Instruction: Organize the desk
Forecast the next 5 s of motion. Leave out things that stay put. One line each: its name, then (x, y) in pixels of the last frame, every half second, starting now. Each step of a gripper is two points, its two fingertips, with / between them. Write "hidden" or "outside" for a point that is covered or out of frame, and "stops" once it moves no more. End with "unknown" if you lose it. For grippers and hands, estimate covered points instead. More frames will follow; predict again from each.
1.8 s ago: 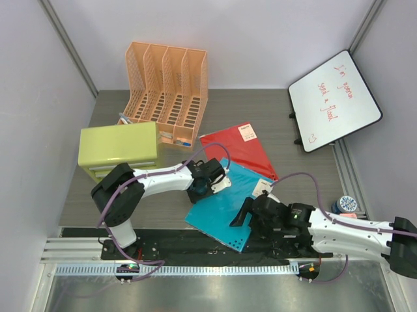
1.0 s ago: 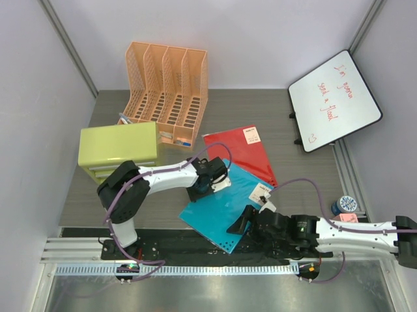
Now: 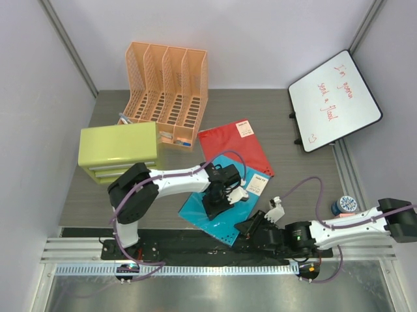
teal folder: (224, 200) (223, 200) (211, 215) (212, 199) (238, 155) (271, 123) (292, 110) (288, 106) (260, 77) (259, 59) (249, 66)
red folder: (235, 151) (229, 140) (217, 145) (223, 164) (228, 180) (230, 192) (244, 199) (247, 201) stops
orange desk file organizer: (166, 95) (166, 95) (166, 95) (166, 95) (168, 96) (188, 101) (215, 107) (220, 109) stops
robot's left gripper: (210, 216)/(212, 220) (195, 126)/(199, 130) (186, 132)/(190, 134) (187, 115)/(191, 117) (186, 121)/(190, 123) (212, 127)/(215, 130) (243, 130)/(248, 134) (191, 99)/(198, 100) (201, 108)/(206, 109) (194, 115)/(199, 116) (192, 121)/(196, 122)
robot's right gripper: (237, 226)/(240, 227) (240, 217)/(243, 218) (231, 225)/(236, 223) (236, 211)/(241, 209) (282, 152)/(287, 150) (307, 129)/(312, 128) (330, 117)/(335, 117) (323, 118)/(329, 118) (261, 112)/(269, 111) (265, 77)/(272, 78) (250, 79)/(256, 79)

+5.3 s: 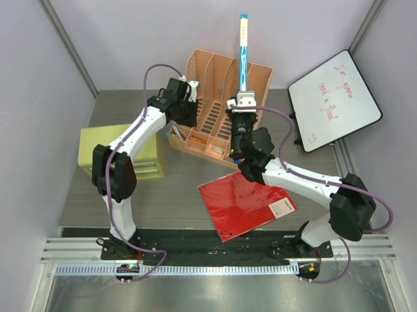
teal folder: (242, 72) (243, 67) (233, 73) (231, 81) (233, 87) (235, 88) (235, 88) (240, 89) stops
orange desk file organizer: (220, 109) (220, 108) (222, 106) (224, 102) stops
robot's left gripper: (192, 123)/(196, 124) (192, 125)/(196, 125) (184, 122)/(188, 123) (185, 132)/(189, 133) stops
robot's right gripper: (241, 89)/(247, 89) (245, 86)/(252, 87) (229, 83)/(235, 84) (228, 102)/(233, 103) (233, 119)/(239, 120) (228, 102)/(243, 104) (231, 68)/(243, 70) (241, 64)/(241, 64) (235, 69)/(248, 71) (263, 50)/(275, 54) (246, 68)/(256, 71)

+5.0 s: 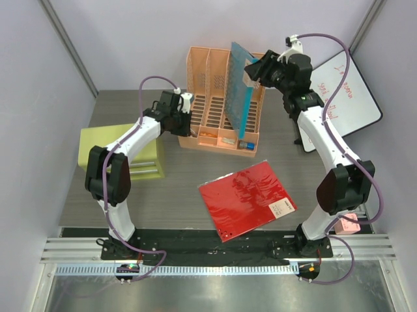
robot's left gripper: (188, 133)/(191, 134) (189, 134)/(192, 134) (189, 134)/(192, 134) (189, 134)/(192, 135) (189, 135)/(192, 135) (189, 137)/(192, 138) (190, 138)/(192, 138) (189, 135)/(192, 136) (213, 171)/(215, 174) (213, 183)/(215, 186) (199, 170)/(201, 172)
robot's right gripper: (247, 68)/(256, 71) (246, 70)/(253, 72) (234, 74)/(238, 73) (237, 88)/(242, 87) (237, 85)/(242, 85) (234, 79)/(239, 78) (236, 90)/(241, 90) (245, 93)/(271, 96) (255, 182)/(279, 188) (279, 195)/(302, 201) (291, 188)/(308, 199)

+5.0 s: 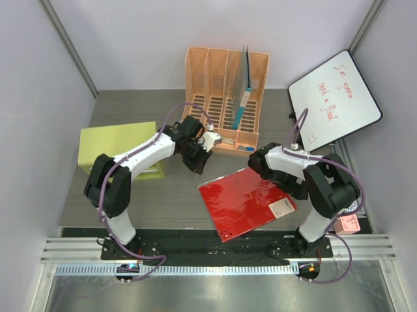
red folder: (247, 201) (242, 201) (228, 201) (214, 201) (213, 203) (214, 204) (215, 205) (215, 206) (214, 206) (216, 212) (204, 211)
robot's left gripper: (200, 171)/(202, 173) (193, 168)/(195, 170) (188, 169)/(190, 171) (179, 181)/(181, 183) (184, 179)/(186, 182) (192, 168)/(193, 170) (207, 173)/(209, 175) (212, 172)/(214, 175) (214, 174)/(215, 176) (219, 179)/(220, 181) (219, 179)/(220, 181)
robot's right gripper: (290, 187)/(307, 198) (288, 196)/(306, 205) (270, 197)/(291, 203) (248, 188)/(270, 198) (243, 216)/(263, 227) (241, 219)/(258, 234) (250, 211)/(265, 228) (249, 219)/(267, 233) (248, 217)/(263, 233) (247, 217)/(262, 234) (240, 221)/(246, 230)

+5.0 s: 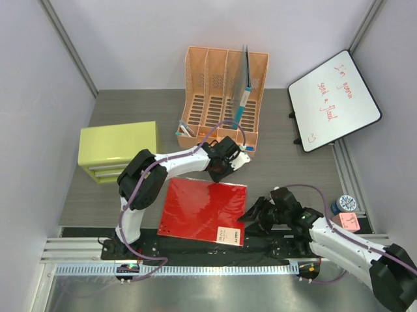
red folder: (203, 211) (199, 209) (201, 209) (203, 210) (203, 210) (204, 209) (205, 211) (208, 212) (211, 213) (214, 215) (214, 216)
robot's left gripper: (219, 179)/(220, 181) (216, 178)/(217, 180) (178, 139)/(180, 142) (149, 198)/(150, 200) (158, 200)/(159, 202) (161, 199)/(163, 201) (165, 199)/(166, 201) (168, 199)/(170, 201) (169, 198)/(170, 201) (174, 199)/(175, 201) (177, 200)/(178, 202)
robot's right gripper: (239, 220)/(245, 229) (238, 216)/(238, 216) (242, 218)/(242, 218) (243, 219)/(243, 220) (243, 218)/(243, 218) (240, 215)/(247, 223) (239, 216)/(247, 224) (247, 227)/(256, 235) (243, 219)/(250, 228) (244, 224)/(256, 235) (242, 222)/(252, 234)

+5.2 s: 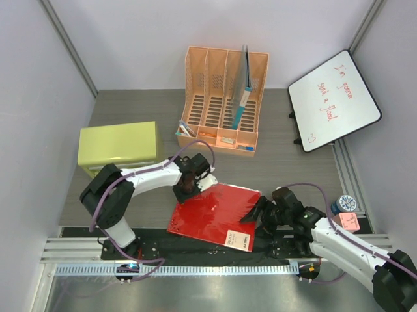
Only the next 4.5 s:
red folder: (214, 216) (209, 214) (212, 194) (237, 143) (261, 108) (255, 97) (222, 89) (221, 88) (232, 87) (232, 88)
robot's left gripper: (181, 201)/(182, 203) (187, 204)/(189, 206) (195, 201)/(196, 203) (172, 108)/(175, 111) (159, 138)/(162, 140) (162, 142)/(165, 144) (163, 147)/(166, 149) (162, 151)/(165, 152) stops
robot's right gripper: (241, 222)/(251, 234) (239, 221)/(243, 227) (236, 217)/(237, 217) (256, 166)/(256, 166) (272, 110)/(272, 110) (286, 114)/(287, 114) (231, 95)/(231, 95) (233, 90)/(234, 90) (245, 92)/(245, 92) (246, 92)/(246, 92)

